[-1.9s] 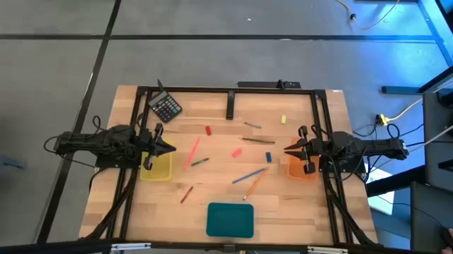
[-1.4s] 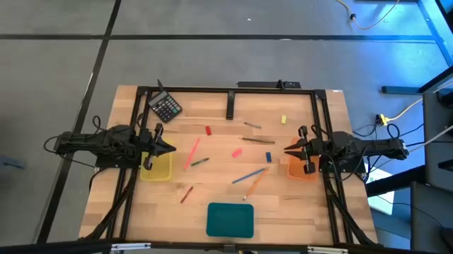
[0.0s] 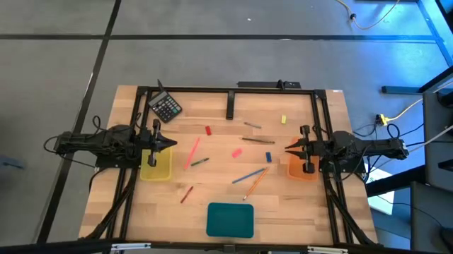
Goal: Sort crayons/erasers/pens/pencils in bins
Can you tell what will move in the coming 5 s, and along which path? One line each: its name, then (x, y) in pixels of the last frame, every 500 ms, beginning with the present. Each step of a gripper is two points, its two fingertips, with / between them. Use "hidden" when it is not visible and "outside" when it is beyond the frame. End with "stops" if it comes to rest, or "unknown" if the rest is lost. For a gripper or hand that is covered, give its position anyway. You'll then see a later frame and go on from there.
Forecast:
robot's left gripper: (177, 143)/(177, 143) (170, 122)/(170, 122) (179, 115)/(179, 115) (180, 101)/(180, 101) (191, 104)/(191, 104) (204, 108)/(205, 110) stops
robot's right gripper: (285, 150)/(285, 147) (291, 126)/(291, 124) (293, 118)/(293, 116) (287, 116)/(288, 114) (288, 110)/(294, 103) (276, 109)/(282, 104) (279, 119)/(286, 116) (279, 121)/(287, 118) (280, 118)/(284, 117) (280, 118)/(283, 117) (278, 116)/(281, 115)

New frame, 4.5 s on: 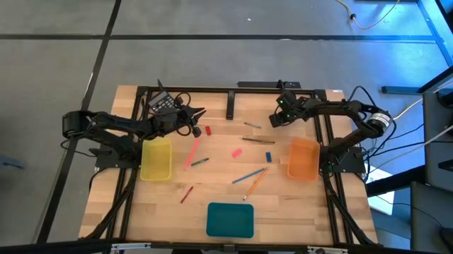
robot's left gripper: (205, 109)/(206, 111) (205, 109)/(206, 111) (205, 110)/(206, 112) (205, 111)/(206, 112) (207, 114)/(207, 116) (207, 114)/(208, 116) (208, 116)/(208, 118) (208, 117)/(209, 118) stops
robot's right gripper: (280, 118)/(283, 117) (278, 116)/(281, 115) (282, 125)/(284, 123) (298, 142)/(301, 140) (302, 155)/(305, 154) (299, 162)/(302, 160) (301, 158)/(310, 153) (264, 142)/(272, 137) (264, 155)/(273, 150) (266, 158)/(273, 153) (268, 158)/(271, 156)

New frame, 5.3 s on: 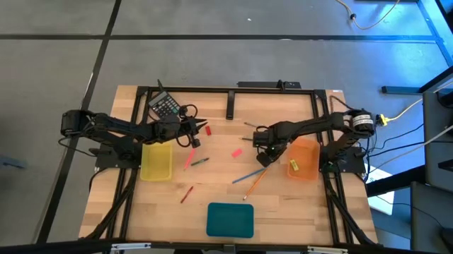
pink eraser: (236, 152) (236, 152) (236, 152) (236, 152) (236, 152) (236, 152) (236, 152) (237, 150) (234, 139) (232, 131) hidden
robot's left gripper: (207, 121)/(208, 123) (207, 121)/(208, 122) (207, 120)/(208, 122) (209, 123)/(209, 125) (211, 124)/(211, 126) (214, 133)/(214, 135) (213, 130)/(214, 132) (212, 136)/(212, 138) (210, 134)/(211, 136) (211, 120)/(212, 122) (219, 113)/(219, 115)
robot's right gripper: (273, 155)/(276, 153) (299, 153)/(303, 151) (302, 158)/(306, 156) (291, 145)/(300, 140) (243, 141)/(244, 130) (237, 158)/(236, 148) (237, 155)/(236, 148) (237, 152)/(237, 148) (234, 147)/(234, 143) (233, 125)/(233, 121) (273, 131)/(274, 127)

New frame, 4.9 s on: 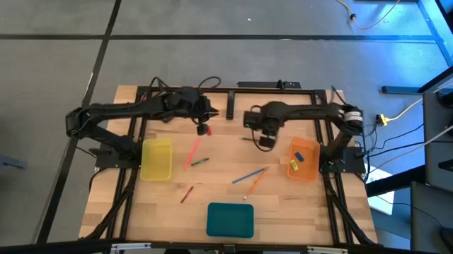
robot's left gripper: (219, 112)/(219, 114) (216, 135)/(216, 137) (214, 154)/(215, 155) (207, 170)/(207, 172) (198, 166)/(199, 168) (199, 165)/(200, 167) (199, 164)/(200, 165) (200, 159)/(200, 161) (199, 162)/(200, 164) (205, 141)/(206, 143) (205, 93)/(205, 95)
robot's right gripper: (270, 130)/(271, 126) (291, 146)/(294, 144) (305, 163)/(308, 160) (300, 163)/(304, 157) (240, 143)/(244, 137) (213, 135)/(218, 130) (208, 132)/(213, 127) (207, 133)/(212, 129) (212, 135)/(212, 135) (228, 129)/(228, 128) (281, 122)/(281, 121)

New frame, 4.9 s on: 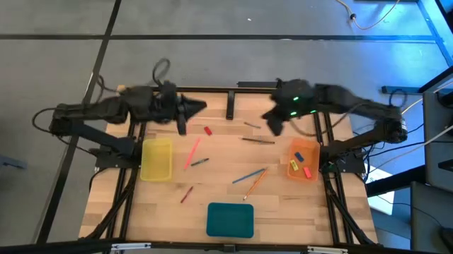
robot's left gripper: (205, 101)/(206, 103) (215, 106)/(215, 107) (203, 109)/(203, 111) (194, 97)/(195, 98) (191, 91)/(193, 93) (185, 95)/(189, 98) (197, 97)/(200, 101) (197, 95)/(200, 100) (184, 101)/(186, 107) (184, 115)/(186, 120) (186, 110)/(189, 116)
robot's right gripper: (262, 118)/(262, 118) (293, 142)/(293, 142) (304, 160)/(304, 160) (295, 155)/(295, 155) (295, 155)/(303, 151) (285, 152)/(296, 149) (263, 147)/(269, 140) (246, 147)/(249, 138) (214, 147)/(219, 138) (203, 133)/(210, 126) (207, 135)/(212, 130)

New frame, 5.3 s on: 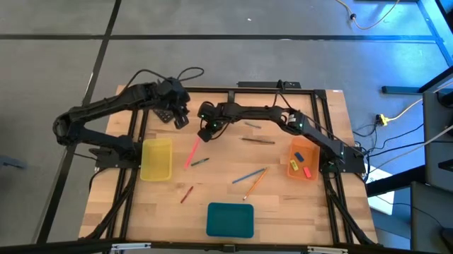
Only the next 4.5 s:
red eraser: hidden hidden (213, 131) hidden hidden hidden hidden hidden (227, 138) (241, 151)
robot's left gripper: (187, 106)/(189, 111) (184, 109)/(187, 114) (195, 107)/(198, 111) (194, 107)/(197, 111) (194, 105)/(197, 110) (193, 105)/(196, 110) (193, 105)/(196, 110) (191, 107)/(193, 112) (191, 111)/(195, 116) (198, 116)/(202, 120)
robot's right gripper: (211, 133)/(212, 132) (219, 127)/(219, 127) (217, 127)/(218, 126) (215, 137)/(214, 129) (211, 136)/(210, 128) (212, 136)/(212, 131) (213, 134)/(213, 133) (214, 129)/(214, 129) (228, 139)/(228, 139) (246, 148)/(246, 148)

